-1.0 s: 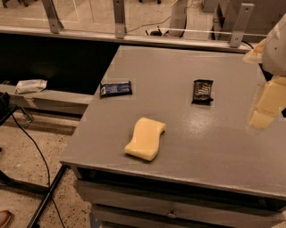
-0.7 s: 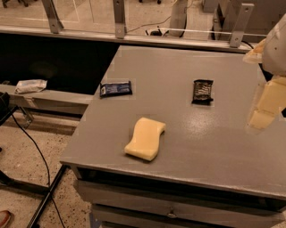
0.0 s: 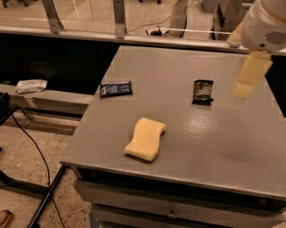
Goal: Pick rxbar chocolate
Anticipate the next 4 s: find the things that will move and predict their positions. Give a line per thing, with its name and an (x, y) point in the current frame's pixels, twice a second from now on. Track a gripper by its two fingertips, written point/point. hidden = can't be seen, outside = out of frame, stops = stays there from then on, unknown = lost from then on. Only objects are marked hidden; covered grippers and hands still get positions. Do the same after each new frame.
black rxbar chocolate bar: (203, 92) (203, 92) (203, 92) (203, 92) (203, 92) (203, 92) (202, 92) (203, 91) (205, 85)
robot gripper: (238, 100)/(232, 45) (230, 99)/(226, 50) (223, 99)/(221, 56) (216, 101)/(215, 63) (210, 109)/(210, 72) (207, 110)/(207, 74) (205, 105)/(205, 82) (205, 100)/(205, 84) (207, 93)/(206, 77)

